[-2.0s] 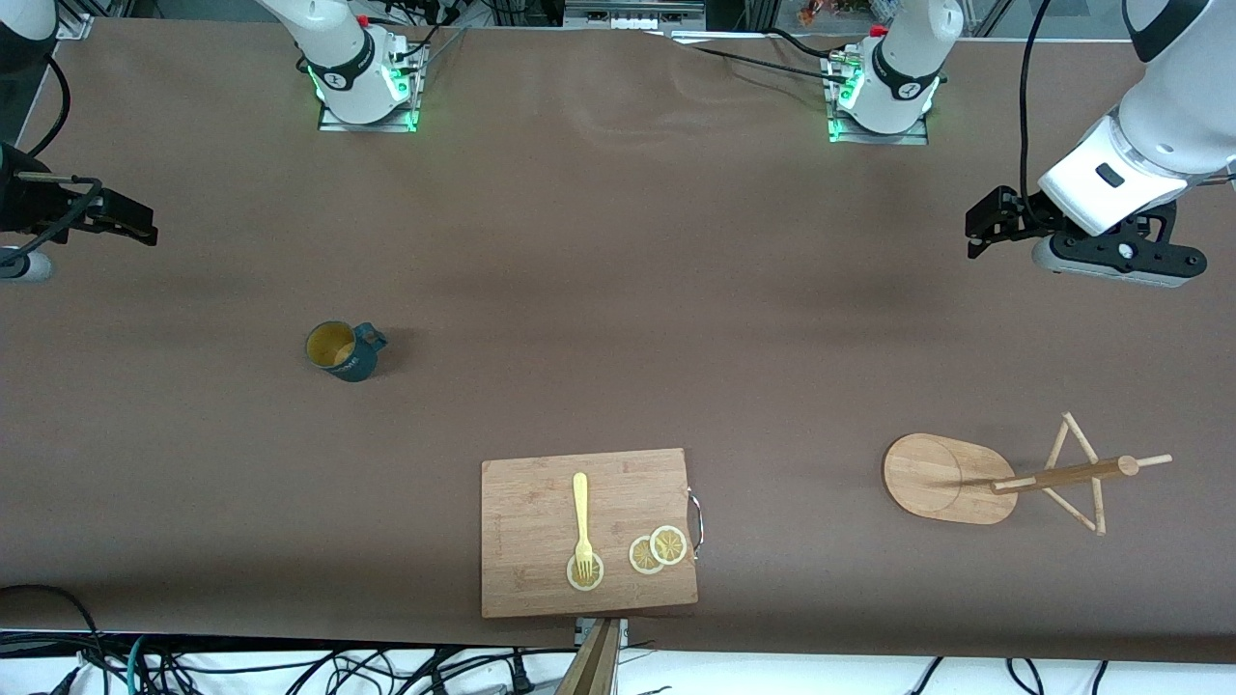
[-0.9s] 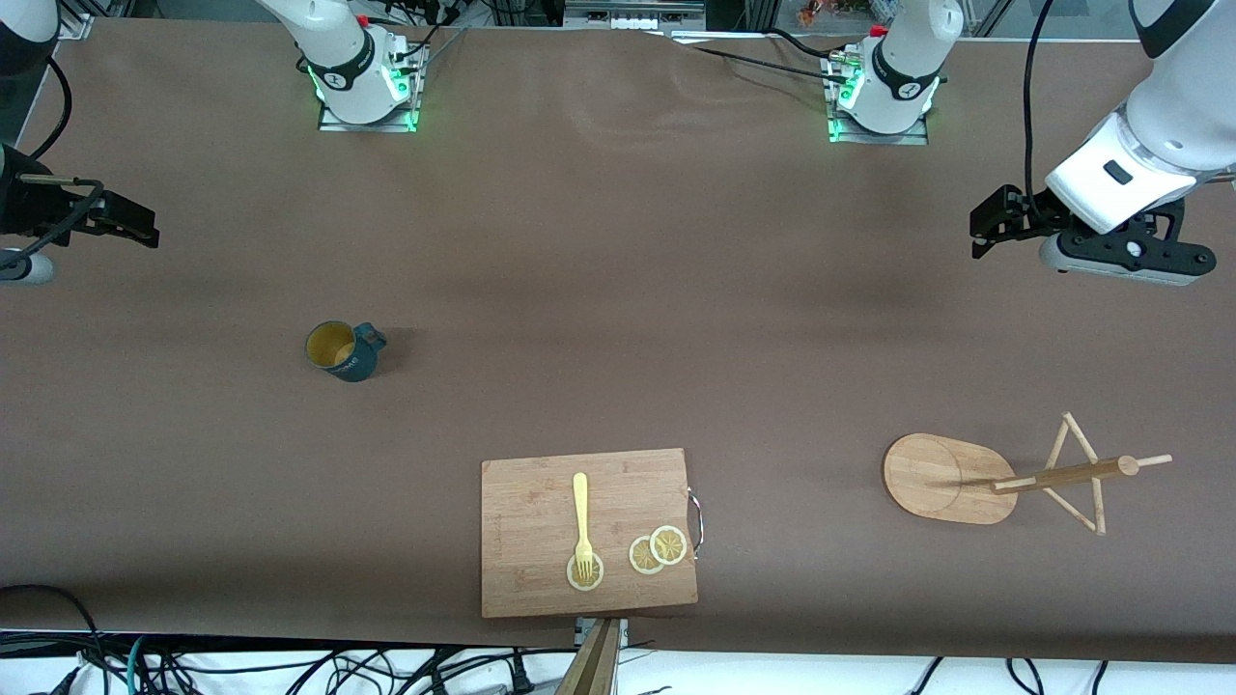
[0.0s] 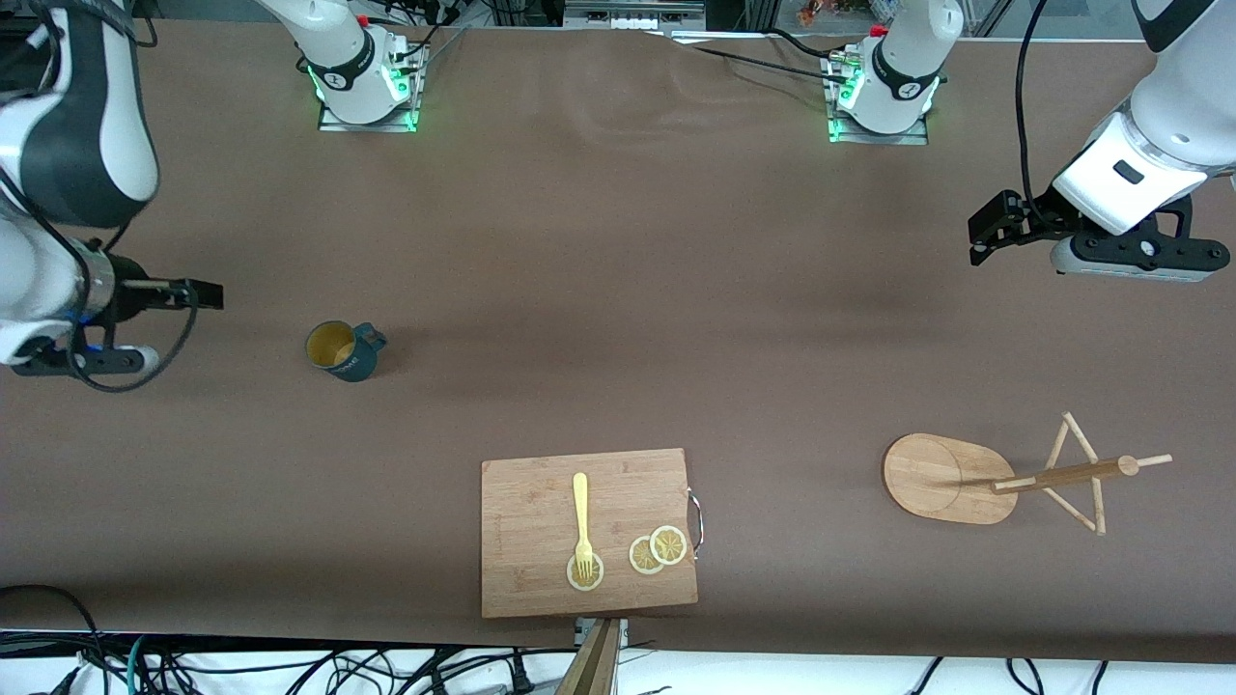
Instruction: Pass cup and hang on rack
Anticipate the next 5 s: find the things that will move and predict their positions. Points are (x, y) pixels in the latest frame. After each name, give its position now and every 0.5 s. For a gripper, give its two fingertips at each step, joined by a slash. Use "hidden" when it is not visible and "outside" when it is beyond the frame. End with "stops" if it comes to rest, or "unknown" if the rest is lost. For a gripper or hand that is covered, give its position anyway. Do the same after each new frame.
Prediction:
teal mug with yellow interior: (344, 351) (344, 351) (344, 351) (344, 351) (344, 353) (352, 361) (403, 374) (497, 360) (591, 347) (658, 333) (669, 319)
robot's right gripper: (148, 303)/(218, 302) (221, 348)/(281, 345) (255, 363)/(310, 351) (269, 365)/(320, 346) (293, 366)/(322, 352) (308, 371)/(310, 370) (356, 385)/(359, 384) (479, 373)/(481, 373) (577, 344)/(580, 344) (632, 316)/(633, 316) (646, 301)/(648, 301)

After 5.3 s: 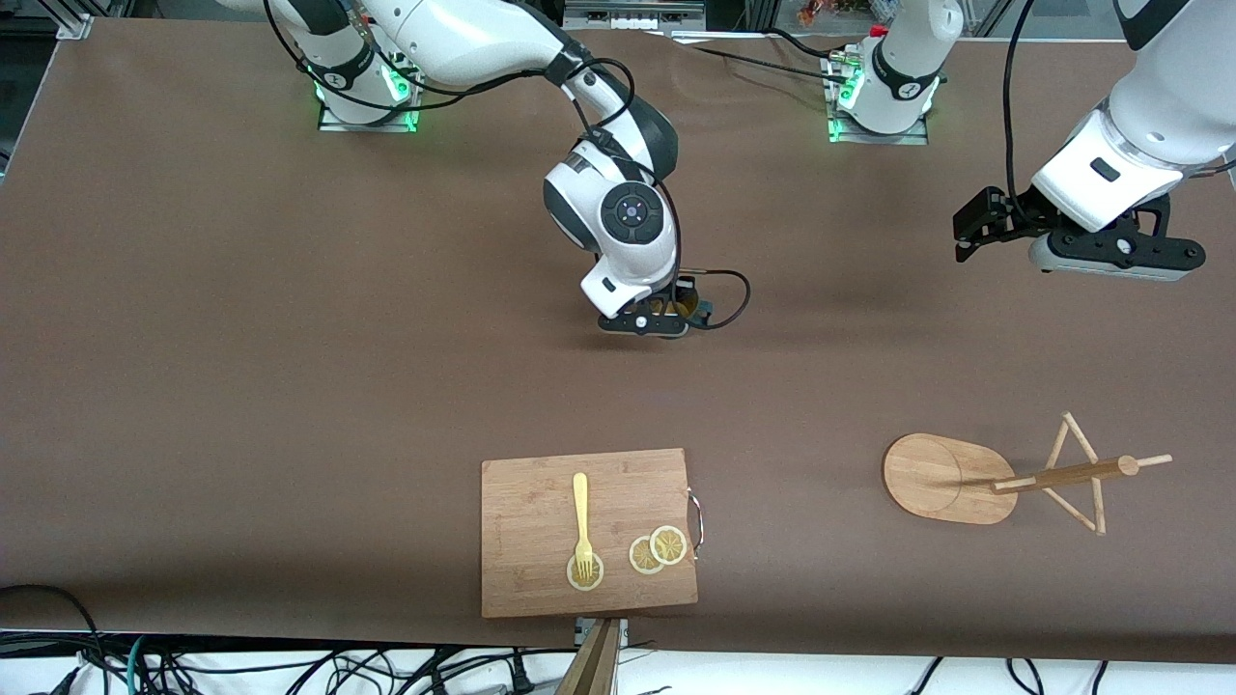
teal mug with yellow interior: (676, 309) (676, 309) (676, 309) (676, 309) (676, 309) (676, 309) (676, 309) (687, 314) (710, 326) (732, 337) (799, 323)
robot's left gripper: (960, 254)/(1037, 263) (934, 266)/(1005, 275) (888, 251)/(950, 278) (817, 267)/(852, 317) (779, 280)/(794, 334) (741, 289)/(742, 339) (707, 291)/(708, 337) (694, 306)/(694, 322) (707, 321)/(709, 331) (736, 328)/(739, 339) (819, 302)/(820, 313)
robot's right gripper: (642, 300)/(663, 301) (579, 322)/(636, 321) (431, 375)/(495, 363) (230, 396)/(303, 383) (103, 332)/(183, 325) (1, 268)/(89, 268) (68, 244)/(151, 246) (68, 236)/(150, 238) (64, 242)/(146, 244) stops

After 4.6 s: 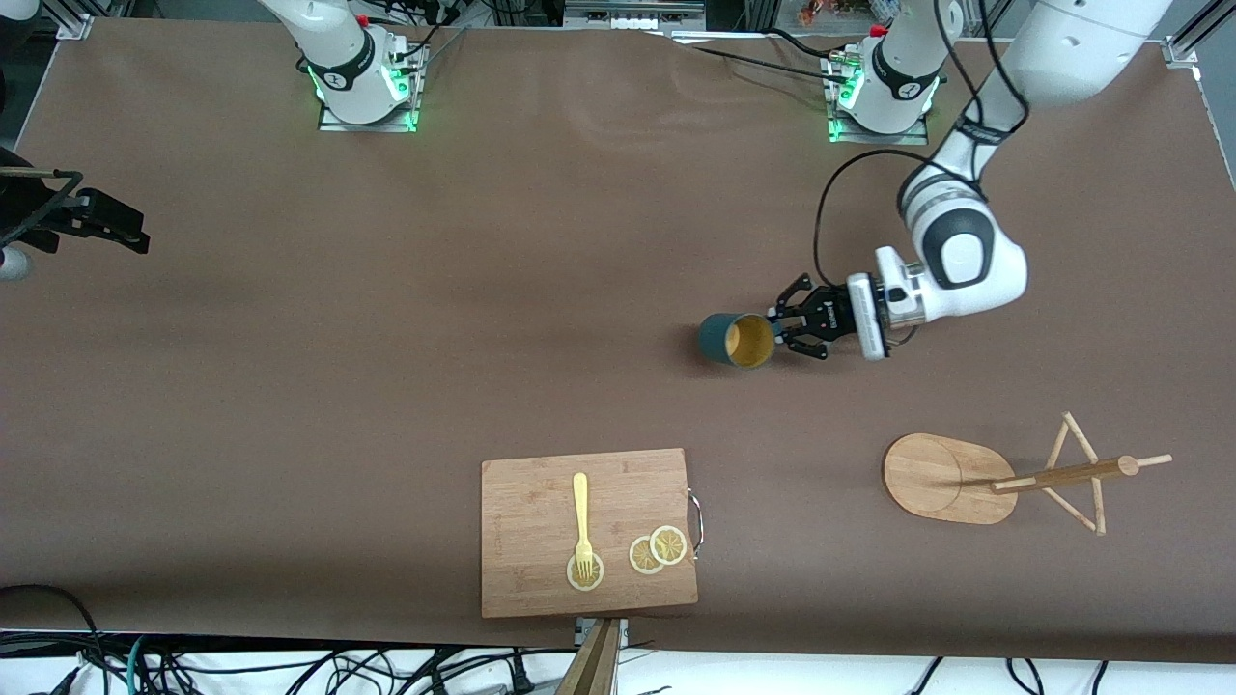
teal mug with yellow interior: (738, 340) (819, 317) (907, 309) (976, 333) (1017, 369) (1047, 394) (1054, 409) (1059, 415) (1055, 424) stops
robot's left gripper: (752, 325)/(755, 337) (840, 296)/(840, 306) (922, 281)/(919, 290) (999, 302)/(990, 307) (1038, 338)/(1028, 340) (1070, 363)/(1060, 363) (1077, 383)/(1066, 381) (1082, 387)/(1071, 383) (1095, 390)/(1077, 383) (1096, 372)/(1070, 360) (1057, 347)/(1088, 350)

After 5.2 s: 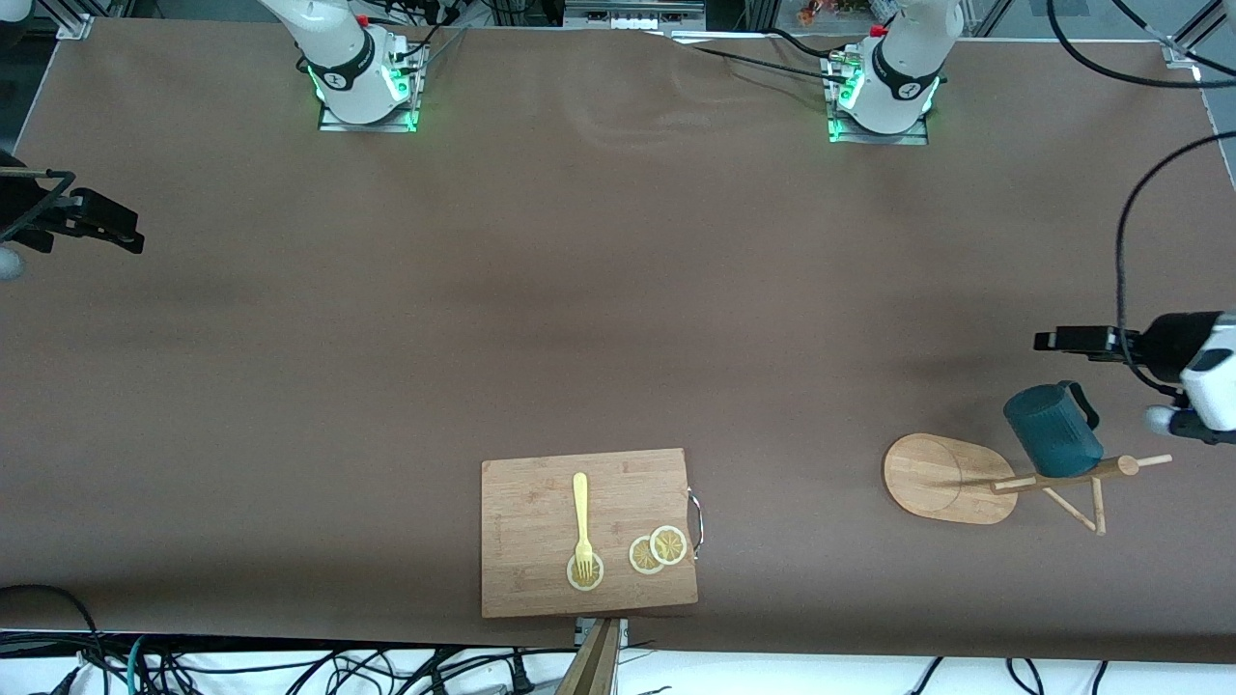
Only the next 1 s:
robot's left gripper: (1034, 340)/(1085, 350) (984, 324)/(1057, 345) (999, 332)/(1078, 337)

